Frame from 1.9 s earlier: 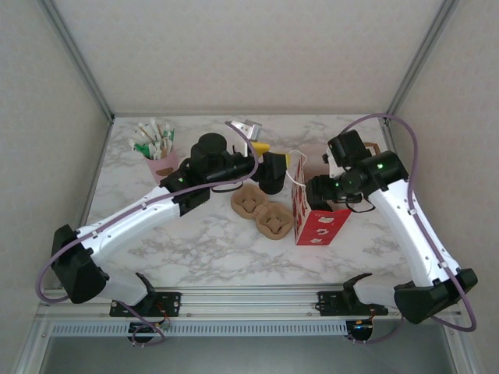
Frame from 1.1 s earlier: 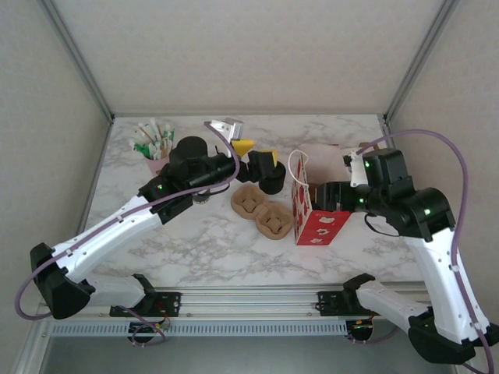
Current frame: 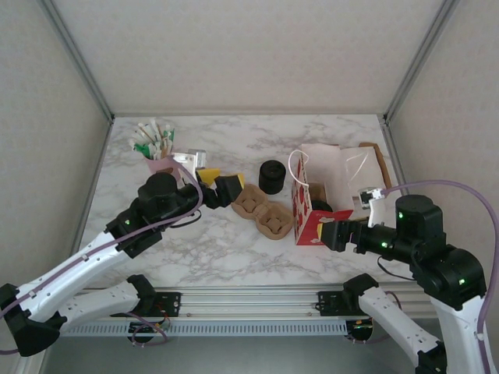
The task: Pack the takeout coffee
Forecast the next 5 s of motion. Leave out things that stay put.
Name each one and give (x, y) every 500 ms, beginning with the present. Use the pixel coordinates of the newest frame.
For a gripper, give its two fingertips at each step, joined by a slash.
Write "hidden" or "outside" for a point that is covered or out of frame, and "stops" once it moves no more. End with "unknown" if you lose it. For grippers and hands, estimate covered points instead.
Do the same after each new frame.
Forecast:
robot's left gripper: (220, 171)/(241, 175) (229, 176)/(253, 179) (249, 164)/(271, 169) (247, 158)/(270, 164) (194, 146)/(223, 146) (159, 140)/(180, 135) (166, 141)/(175, 140) (163, 143)/(170, 142) (165, 142)/(169, 141) (165, 144)/(170, 143) (166, 142)/(166, 142)
robot's right gripper: (319, 226)/(342, 223) (312, 218)/(335, 216) (319, 188)/(348, 191) (318, 176)/(348, 178) (289, 180)/(312, 179) (255, 181)/(280, 175) (253, 182)/(281, 175) (255, 184)/(283, 176) (257, 185)/(286, 177) stops

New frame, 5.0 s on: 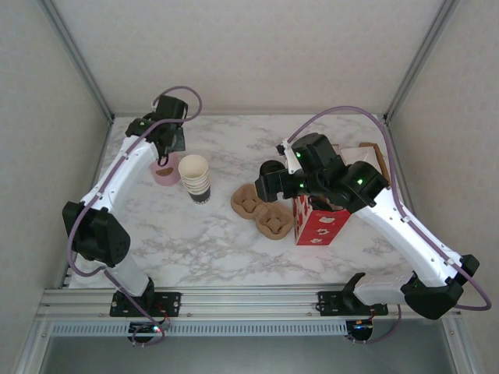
brown stirrer stick: hidden hidden hidden (187, 104) (234, 110) (286, 127) (302, 147) (314, 164) (317, 186) (316, 195) (316, 195)
robot's left gripper: (166, 142)/(166, 142) (156, 129)/(157, 129) (146, 112)/(147, 112) (155, 98)/(155, 98) (220, 99)/(220, 99) (287, 118)/(287, 118) (298, 136)/(299, 136) (314, 150)/(314, 150) (317, 148)/(322, 150) (310, 139)/(331, 147) (286, 121)/(317, 132)
robot's right gripper: (260, 186)/(289, 177) (260, 185)/(289, 177) (260, 177)/(289, 171) (282, 172)/(313, 167) (342, 172)/(377, 175) (380, 180)/(417, 195) (364, 181)/(401, 191) (343, 180)/(380, 186) (339, 182)/(375, 187) (333, 179)/(369, 182) (339, 144)/(375, 152)

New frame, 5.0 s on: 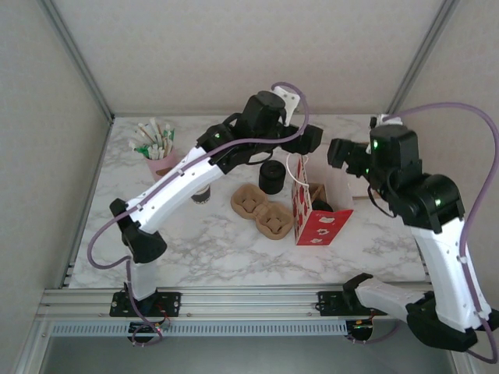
white paper napkin: (361, 171) (361, 171) (361, 171) (361, 171) (361, 171) (361, 171) (361, 171) (361, 171) (361, 170) (364, 165) (380, 142)
robot's left gripper: (287, 121)/(317, 132) (258, 136)/(286, 143) (247, 138)/(273, 141) (249, 139)/(275, 141) (250, 135)/(275, 139) (251, 137)/(277, 140) (253, 138)/(278, 141) (253, 136)/(278, 140) (253, 136)/(278, 140) (251, 135)/(276, 139) (245, 134)/(270, 139)
robot's right gripper: (338, 145)/(375, 153) (370, 126)/(395, 142) (364, 146)/(381, 157) (350, 161)/(362, 167) (346, 164)/(358, 170) (343, 169)/(355, 174) (345, 169)/(353, 173) (347, 166)/(354, 169) (350, 163)/(354, 165) (359, 158)/(359, 158) (384, 135)/(384, 135)

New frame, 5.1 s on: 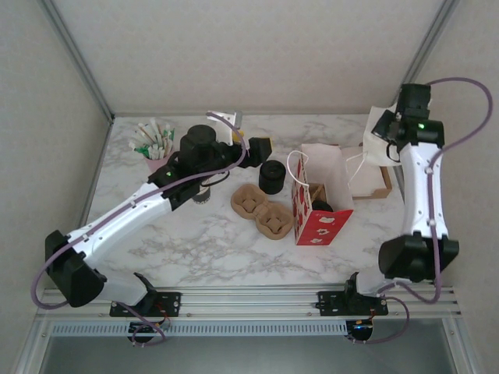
white paper napkin: (384, 136) (360, 122) (344, 128) (334, 145) (325, 163) (325, 172) (327, 178) (325, 180) stops
robot's left gripper: (244, 133)/(269, 139) (237, 138)/(262, 146) (235, 154)/(257, 163) (242, 156)/(262, 164) (255, 165)/(271, 170) (274, 171)/(286, 176) (278, 170)/(288, 175) stops
robot's right gripper: (390, 131)/(390, 131) (378, 116)/(378, 116) (337, 135)/(337, 135) (323, 157)/(323, 157) (324, 166)/(324, 166) (329, 173)/(329, 173) (327, 182)/(327, 182) (324, 182)/(324, 182) (321, 186)/(321, 186) (315, 187)/(322, 187) (320, 179)/(332, 180)

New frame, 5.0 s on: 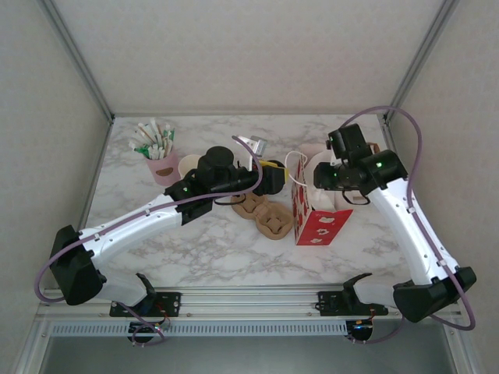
robot's left gripper: (277, 166)/(288, 171) (268, 158)/(284, 165) (246, 154)/(267, 166) (235, 161)/(257, 172) (258, 172)/(276, 179) (279, 172)/(291, 177) (260, 167)/(271, 171) (261, 178)/(270, 180) (266, 183)/(275, 185) (268, 185)/(277, 187) (271, 182)/(280, 184)
robot's right gripper: (320, 179)/(332, 179) (320, 172)/(335, 173) (324, 170)/(353, 171) (337, 174)/(371, 177) (325, 163)/(359, 167) (335, 157)/(370, 163) (383, 170)/(415, 188) (370, 195)/(383, 209) (353, 200)/(363, 212) (338, 199)/(348, 210) (330, 198)/(340, 208)

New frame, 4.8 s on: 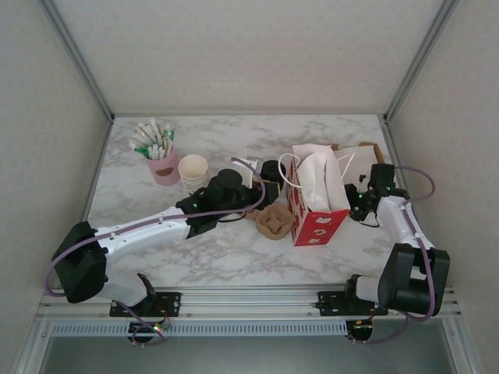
white paper napkin: (316, 182) (309, 187) stops
robot's left gripper: (270, 183)/(278, 185) (272, 183)/(281, 185) (272, 182)/(281, 184) (274, 180)/(283, 182) (268, 178)/(280, 181) (247, 163)/(266, 167) (219, 163)/(247, 167) (206, 163)/(237, 165) (148, 159)/(178, 148) (126, 192)/(150, 175) (127, 195)/(154, 184)
robot's right gripper: (332, 198)/(342, 209) (327, 198)/(337, 208) (325, 199)/(336, 210) (326, 204)/(337, 215) (336, 204)/(351, 216) (350, 198)/(369, 211) (356, 202)/(379, 220) (362, 198)/(386, 217) (360, 190)/(386, 206) (371, 179)/(396, 197) (360, 190)/(384, 204)

